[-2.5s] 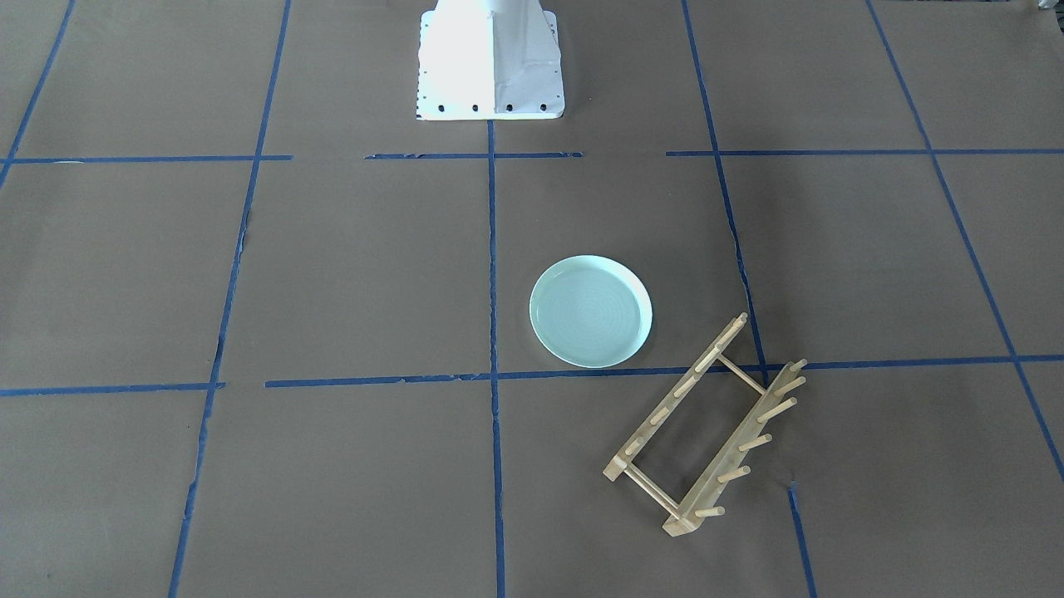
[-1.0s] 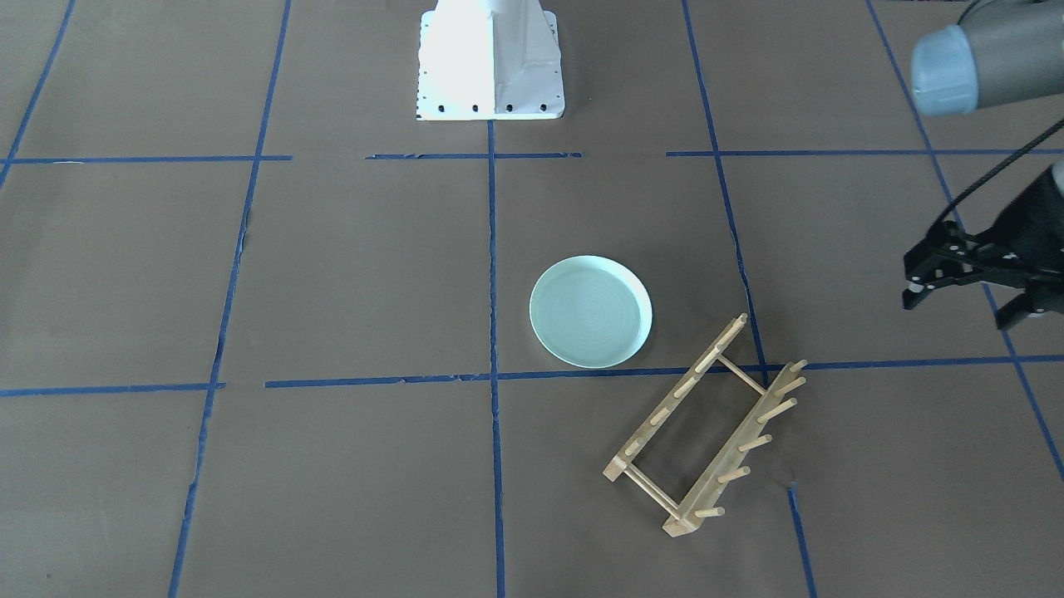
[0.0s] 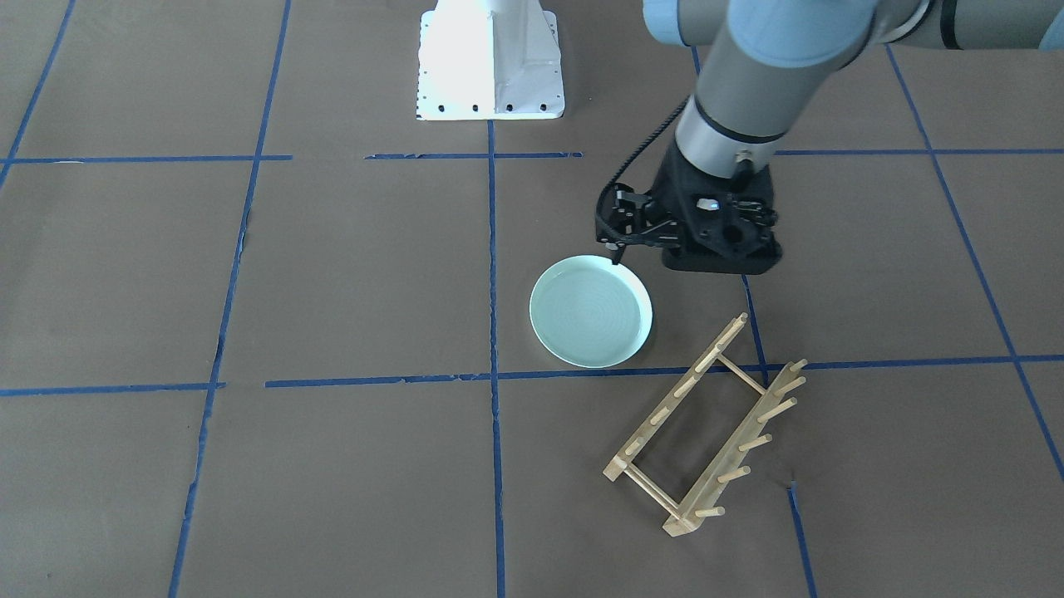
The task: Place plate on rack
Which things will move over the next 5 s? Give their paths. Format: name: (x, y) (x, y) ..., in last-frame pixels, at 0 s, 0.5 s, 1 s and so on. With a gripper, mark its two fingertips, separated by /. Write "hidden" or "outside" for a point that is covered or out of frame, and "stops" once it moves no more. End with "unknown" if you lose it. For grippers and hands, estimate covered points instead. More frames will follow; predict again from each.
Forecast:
light green plate: (590, 311) (590, 311) (590, 311) (590, 311) (590, 311) (591, 306) (591, 300) (592, 295) (608, 268) (626, 238) (652, 221)
robot's left gripper: (637, 257)/(561, 256) (572, 274)/(508, 281) (567, 294)/(508, 300) (567, 298)/(513, 302) (557, 301)/(520, 304) (548, 303)/(525, 305) (543, 302)/(527, 303) (537, 303)/(527, 304) (528, 296)/(526, 296) (541, 237)/(539, 237) (587, 187)/(584, 187)

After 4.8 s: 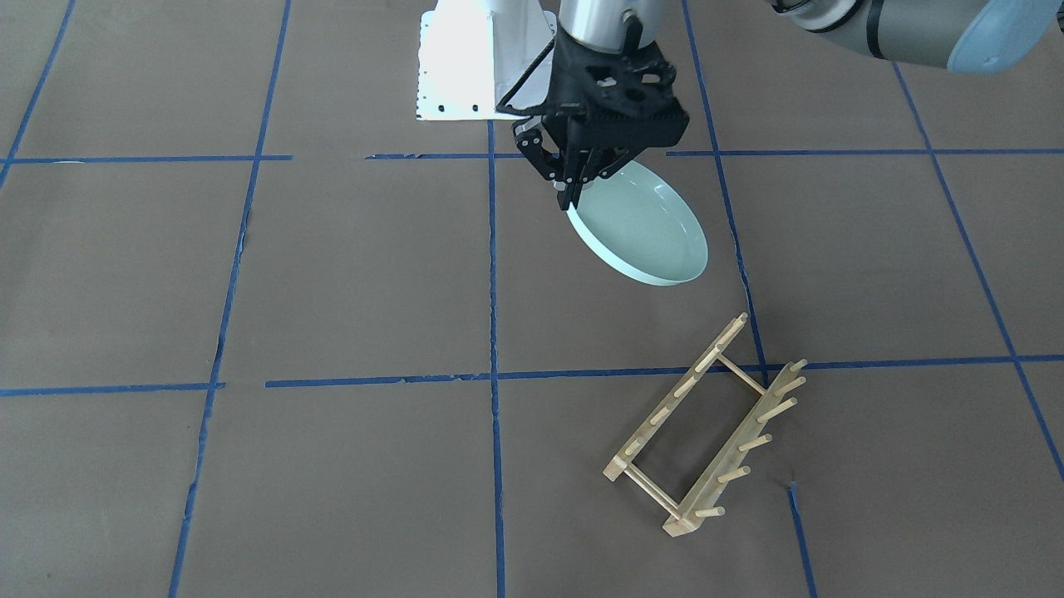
light green plate: (637, 221) (673, 221) (716, 284) (763, 384) (765, 414) (750, 416) (735, 419) (724, 423) (714, 427) (703, 432) (696, 430)
robot's left gripper: (565, 206)/(562, 206) (619, 182)/(617, 182) (694, 203)/(693, 202) (777, 337)/(777, 336) (834, 443)/(835, 443) (796, 420)/(796, 420) (759, 395)/(760, 395) (726, 390)/(727, 390) (722, 409)/(722, 408) (720, 418)/(721, 418) (711, 411)/(712, 411)

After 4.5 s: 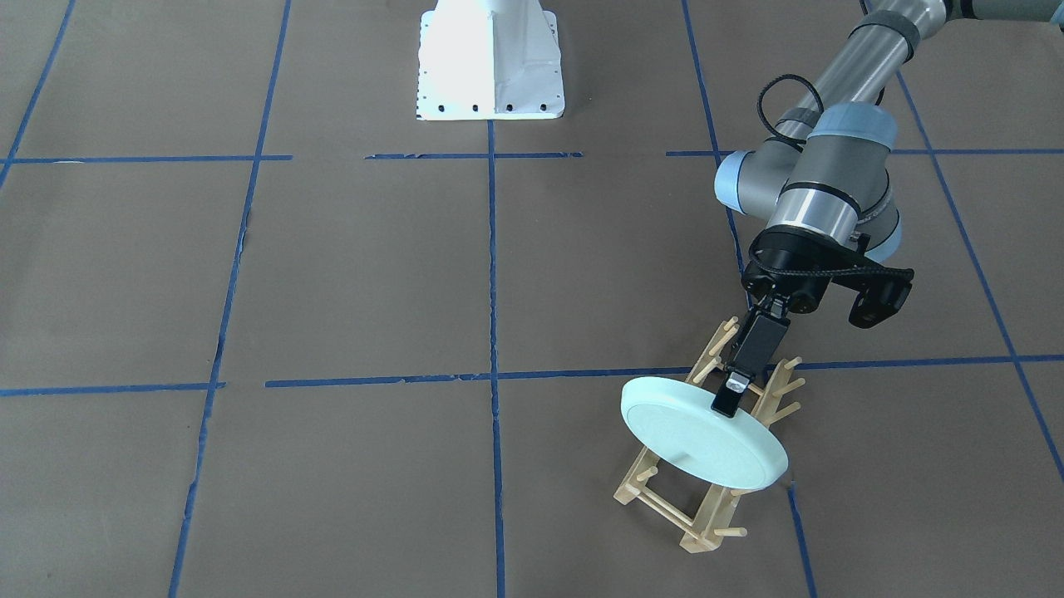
light green plate: (703, 432) (696, 430) (705, 442) (716, 455) (724, 463) (717, 470) (712, 479) stops
robot's left gripper: (720, 418)/(721, 418) (711, 411)/(712, 411) (721, 420)/(721, 420) (733, 440)/(733, 440) (739, 450)/(739, 450) (741, 454)/(745, 455) (754, 447)/(767, 444) (777, 421)/(760, 409) (870, 361)/(813, 344) (985, 338)/(901, 320) outside/(1013, 312)

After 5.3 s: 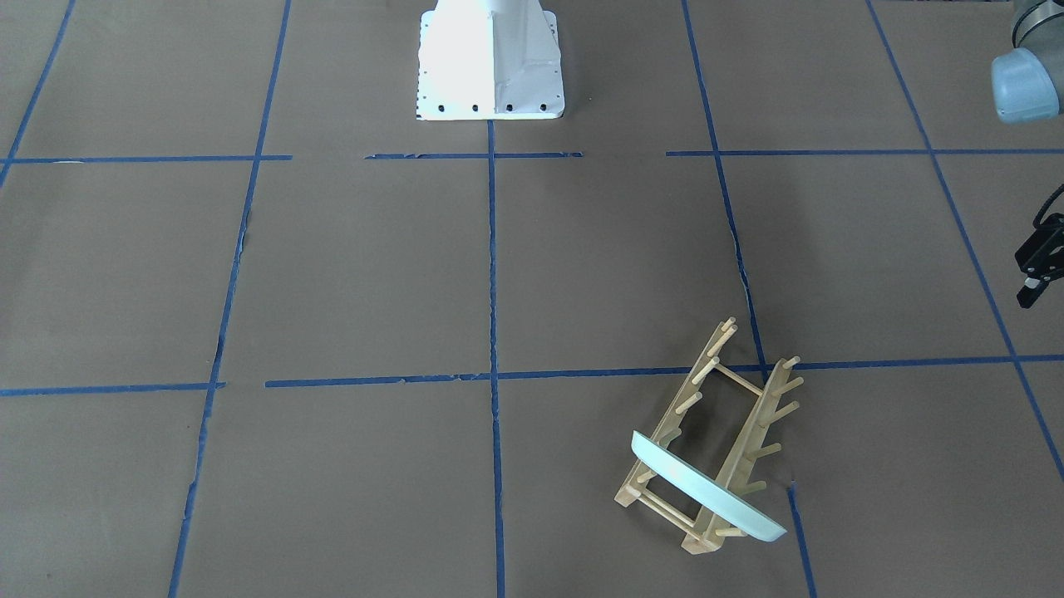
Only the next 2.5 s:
robot's left gripper: outside/(1035, 306) outside/(1062, 277) outside outside outside outside

